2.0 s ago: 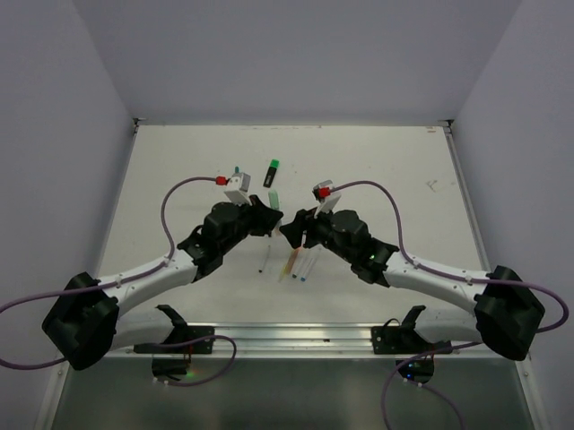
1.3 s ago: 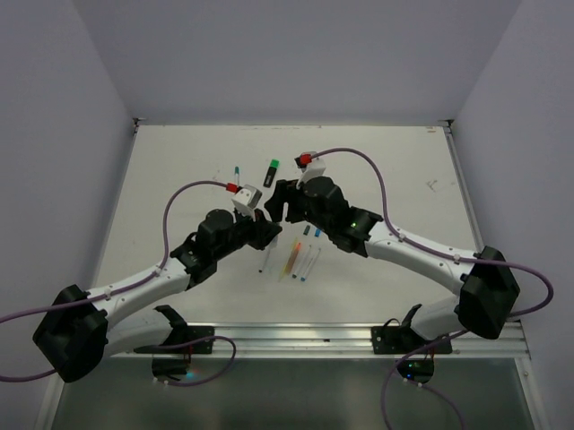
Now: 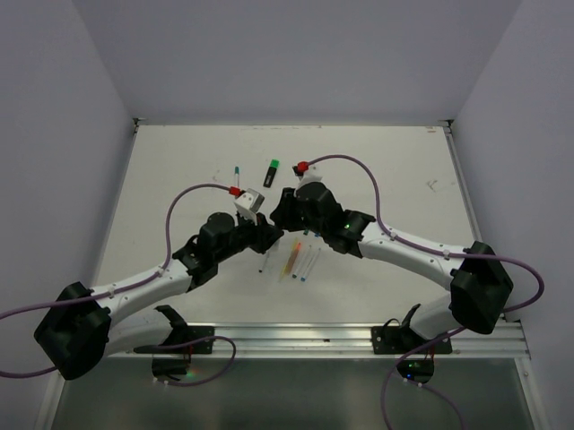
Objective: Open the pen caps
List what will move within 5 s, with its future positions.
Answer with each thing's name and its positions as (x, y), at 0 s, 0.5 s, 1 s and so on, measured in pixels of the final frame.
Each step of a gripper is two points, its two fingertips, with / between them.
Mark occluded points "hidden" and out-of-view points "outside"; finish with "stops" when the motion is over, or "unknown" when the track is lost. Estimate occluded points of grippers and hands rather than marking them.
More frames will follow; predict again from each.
pale green highlighter: (276, 235) (281, 236) (289, 257) (295, 257) (319, 259) (323, 265) stops
robot's left gripper: (280, 229)/(283, 231) (286, 229)/(289, 231) (288, 265)/(291, 267) (297, 256)/(300, 258) (325, 263)/(327, 264) (322, 265)/(326, 266) (320, 260)/(327, 263) (308, 240)/(325, 245) (258, 218)/(284, 218) (228, 186)/(250, 183) (231, 186)/(243, 185)
robot's right gripper: (273, 214)/(280, 214) (280, 210)/(288, 210) (319, 129)/(326, 131) (325, 154)/(332, 155) (339, 203)/(346, 204) (334, 221)/(342, 222) (332, 229)/(339, 230) (331, 233)/(342, 235) (327, 228)/(349, 233) (332, 219)/(359, 224) (333, 215)/(359, 219)

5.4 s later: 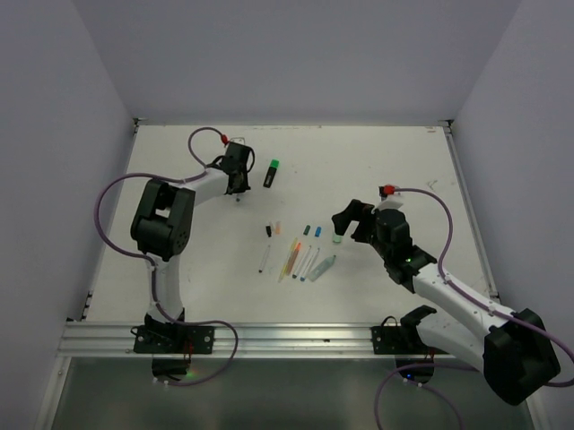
white pen with teal end: (238, 185) (239, 218) (261, 219) (264, 219) (265, 220) (265, 220) (265, 222) (265, 225) (267, 222) (268, 241) (277, 264)
robot's left gripper: (239, 189)/(239, 189) (240, 220)/(240, 220) (258, 222)/(258, 222) (262, 221)/(263, 221) (264, 223)/(264, 223) (264, 224)/(264, 224) (263, 227)/(272, 231) (268, 231)/(269, 232) (272, 232)/(272, 232) (274, 240)/(275, 240) (270, 269)/(271, 270)
robot's right gripper: (333, 216)/(359, 221) (324, 218)/(347, 220) (282, 200)/(300, 200) (265, 202)/(275, 203) (262, 203)/(267, 204) (263, 202)/(265, 203) (263, 203)/(265, 203) (263, 205)/(265, 205) (265, 201)/(267, 201) (278, 161)/(280, 161) (330, 88)/(332, 89)

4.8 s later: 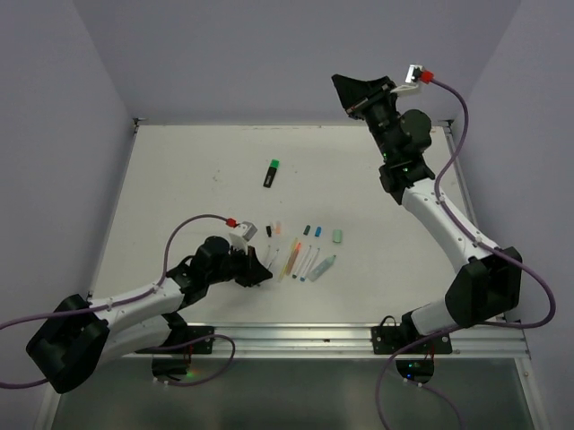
white pen with teal end: (268, 267) (295, 259) (324, 264) (335, 266) (333, 263) (331, 267) (327, 269) stops
black highlighter with green cap: (271, 173) (271, 173) (271, 173) (271, 173) (271, 173) (271, 173) (271, 173) hidden (271, 173) hidden (270, 187)
robot's left gripper: (270, 273)/(270, 273) (285, 256)/(285, 257) (333, 271)/(334, 271) (335, 273)/(336, 274) (328, 268)/(331, 269) (324, 266)/(330, 269) (316, 259)/(324, 262) (268, 207)/(297, 211) (248, 180)/(272, 183) (259, 176)/(273, 179) (266, 180)/(271, 181)
robot's right gripper: (335, 77)/(337, 78) (337, 155)/(340, 156) (354, 211)/(357, 212) (354, 223)/(357, 224) (350, 233)/(353, 234) (346, 235)/(350, 236) (343, 232)/(353, 235) (343, 214)/(364, 220) stops

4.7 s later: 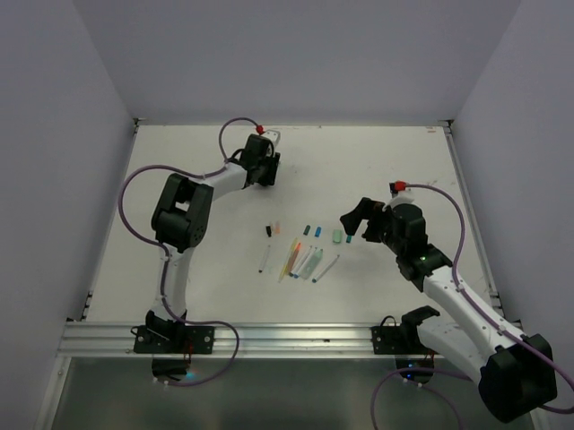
black highlighter with green cap: hidden (270, 187) (274, 187) (283, 208) (284, 211) (285, 211) (284, 215) (281, 218) (280, 219) (277, 219) (279, 188)
robot's left gripper: (261, 175)/(273, 178) (264, 191)/(269, 192) (267, 194)/(273, 196) (279, 215)/(284, 217) (281, 212)/(286, 215) (281, 213)/(286, 215) (266, 210)/(283, 220) (284, 221)/(291, 230) (287, 226)/(289, 229) (285, 227)/(287, 230) (287, 242)/(288, 244)
robot's right gripper: (342, 217)/(367, 221) (338, 216)/(362, 219) (315, 201)/(334, 205) (288, 187)/(303, 192) (287, 191)/(292, 192) (286, 191)/(288, 192) (281, 195)/(283, 195) (275, 198)/(276, 197) (274, 200)/(275, 198) (272, 198)/(272, 197) (275, 166)/(275, 164)

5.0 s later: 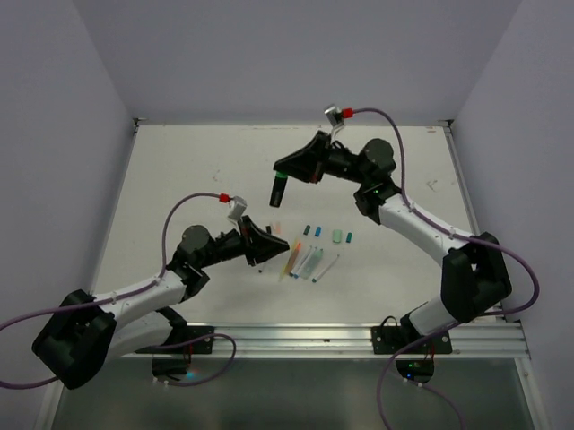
black highlighter with green cap: (279, 187) (288, 173) (286, 212) (281, 218) (280, 220) (280, 220) (280, 221) (278, 220) (282, 199) (297, 159) (291, 194)
robot's left gripper: (287, 242)/(288, 244) (282, 253)/(289, 265) (286, 218)/(296, 232) (290, 220)/(295, 226) (292, 222)/(294, 225) (291, 226)/(293, 228) (292, 226)/(294, 229) (291, 227)/(292, 229) (293, 236)/(294, 238) (285, 251)/(290, 259) (287, 212)/(296, 226)
robot's right gripper: (275, 166)/(275, 164) (287, 155)/(288, 153) (280, 194)/(281, 192) (275, 200)/(275, 198) (273, 201)/(274, 199) (270, 206)/(271, 202) (270, 205)/(270, 203) (268, 203)/(268, 201) (277, 168)/(278, 166) (296, 139)/(297, 137) (286, 183)/(287, 182)

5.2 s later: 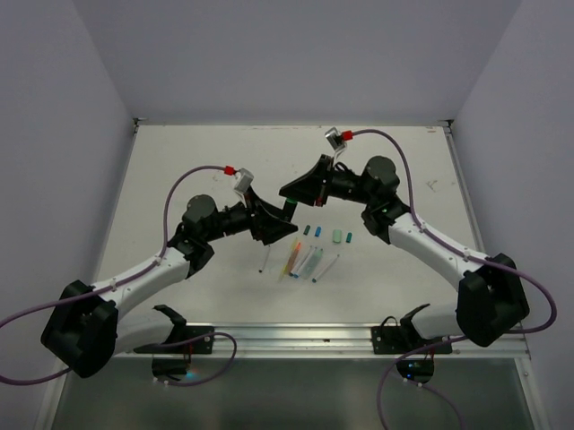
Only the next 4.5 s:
black highlighter with green cap: (289, 211) (283, 214) (283, 212) (284, 213) (292, 193) (304, 162) (300, 198) (297, 205) (294, 210) (293, 210)
robot's left gripper: (287, 213)/(297, 226) (291, 217)/(296, 225) (294, 221)/(296, 223) (296, 224)/(298, 226) (300, 226)/(301, 229) (295, 264)/(298, 269) (296, 217)/(305, 233) (301, 217)/(305, 222) stops
robot's right gripper: (280, 192)/(281, 190) (274, 194)/(275, 192) (273, 194)/(274, 192) (274, 194)/(275, 192) (279, 183)/(280, 182) (302, 133)/(303, 131) (292, 181)/(293, 180) (285, 193)/(286, 191) stops

